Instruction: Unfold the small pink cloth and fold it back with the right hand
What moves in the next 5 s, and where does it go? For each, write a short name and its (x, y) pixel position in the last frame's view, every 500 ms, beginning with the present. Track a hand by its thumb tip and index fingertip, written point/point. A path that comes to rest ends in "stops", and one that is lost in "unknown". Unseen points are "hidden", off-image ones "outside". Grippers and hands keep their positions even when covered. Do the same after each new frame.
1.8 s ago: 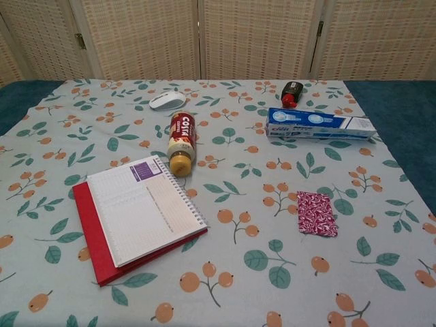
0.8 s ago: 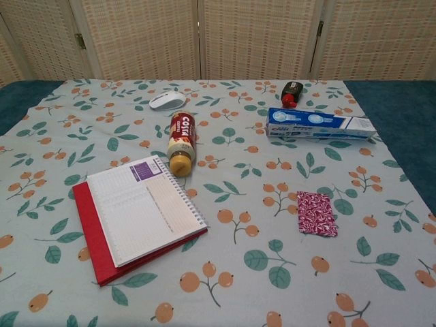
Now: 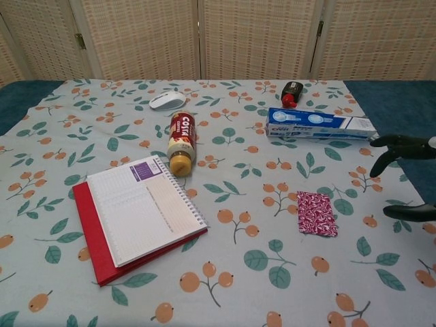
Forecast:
pink patterned cloth piece: (317, 214) (317, 214) (317, 214) (328, 215) (340, 216) (352, 217) (354, 217) (373, 219) (367, 219) (359, 218) (357, 218)
pink patterned cloth piece: (317, 214) (317, 214) (317, 214) (332, 215) (350, 218) (375, 221) (378, 221) (399, 223) stops
right robot hand: (384, 211)/(372, 176) (328, 230)/(322, 198) (305, 239)/(302, 207) (321, 244)/(317, 211) (342, 248)/(336, 214) (373, 250)/(365, 215) (366, 252)/(358, 218) (383, 255)/(375, 222) (376, 255)/(368, 221) (366, 254)/(358, 220) (366, 246)/(359, 212)

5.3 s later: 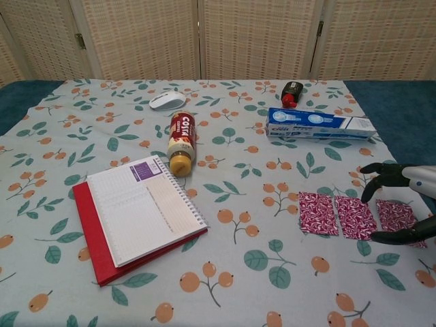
pink patterned cloth piece: (318, 213) (318, 213) (318, 213) (318, 213) (316, 212) (316, 212) (316, 212) (322, 210) (349, 206) (386, 208) (398, 217)
right robot hand: (371, 236)/(364, 202) (354, 236)/(341, 189) (334, 232)/(325, 189) (322, 236)/(316, 193) (320, 234)/(315, 191) (319, 234)/(313, 191) (317, 235)/(312, 192) (326, 232)/(317, 189) (358, 228)/(343, 184) (399, 231)/(383, 187) (410, 239)/(393, 195)

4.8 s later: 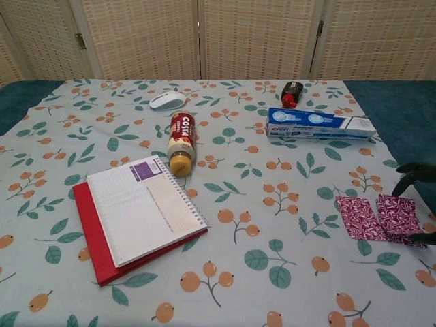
pink patterned cloth piece: (359, 218) (359, 218) (359, 218) (359, 218) (359, 218) (361, 219) (346, 213) (384, 211) (398, 217) (399, 221) (399, 222)
right robot hand: (409, 237)/(394, 196) (411, 242)/(391, 193) (395, 240)/(374, 190) (366, 241)/(347, 191) (361, 242)/(344, 195) (362, 242)/(346, 197) (349, 237)/(334, 191) (388, 235)/(371, 188) (404, 239)/(388, 194) (405, 241)/(387, 192) (423, 230)/(405, 166)

